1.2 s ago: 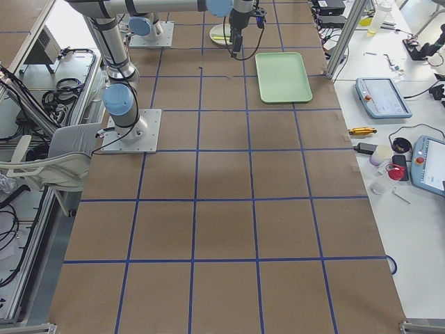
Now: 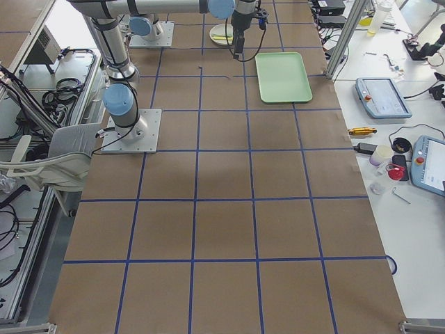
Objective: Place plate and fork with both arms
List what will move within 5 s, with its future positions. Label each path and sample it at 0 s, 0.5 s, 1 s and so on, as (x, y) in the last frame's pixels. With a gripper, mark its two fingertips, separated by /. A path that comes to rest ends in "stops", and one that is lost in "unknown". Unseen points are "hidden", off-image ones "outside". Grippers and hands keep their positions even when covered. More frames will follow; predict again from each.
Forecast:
left gripper: (236, 59)/(237, 56) (237, 60)/(238, 57) (238, 60)/(239, 57) (238, 61)/(240, 58) (240, 63)/(241, 60) (241, 66)/(243, 63) (243, 69)/(244, 66) (241, 70)/(242, 67) stops
right gripper: outside outside outside outside outside outside (224, 26)/(224, 23) (224, 26)/(224, 24) (224, 26)/(224, 24) (228, 19)/(228, 18) (232, 13)/(232, 11)

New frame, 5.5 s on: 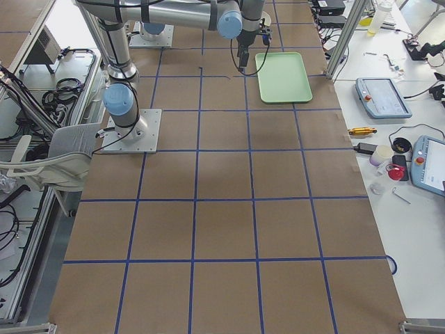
round white plate: (255, 19) (269, 41) (282, 61) (281, 65) (280, 70) stops
yellow plastic fork: hidden hidden (280, 66) (280, 71) (279, 75) stops
pale green spoon: hidden hidden (277, 61) (277, 65) (276, 69) stops
left gripper: (241, 72)/(243, 69) (239, 73)/(241, 70) (238, 74)/(239, 72) (240, 74)/(242, 71) (243, 74)/(244, 71) (258, 72)/(259, 69) (278, 71)/(278, 68) (281, 77)/(282, 75) stops
right gripper: (252, 10)/(252, 8) (264, 32)/(264, 30) (275, 52)/(275, 50) (276, 56)/(276, 54) (277, 60)/(277, 58) (276, 52)/(276, 50) (272, 35)/(272, 32) (265, 25)/(266, 22) stops

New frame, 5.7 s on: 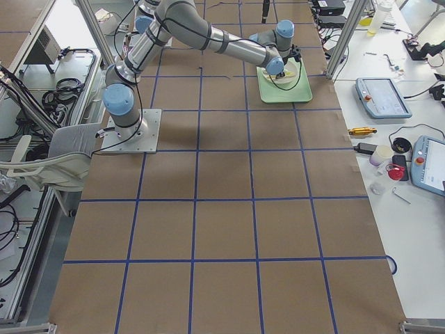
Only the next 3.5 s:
yellow plastic fork: (279, 77) (284, 76) (288, 77) (284, 89) (282, 96) stops
left gripper: (280, 78)/(280, 76) (284, 78)/(284, 76) (288, 79)/(288, 77) (283, 90)/(283, 88) (280, 94)/(280, 91) (276, 84)/(276, 81) (263, 70)/(264, 68) (250, 57)/(251, 54)

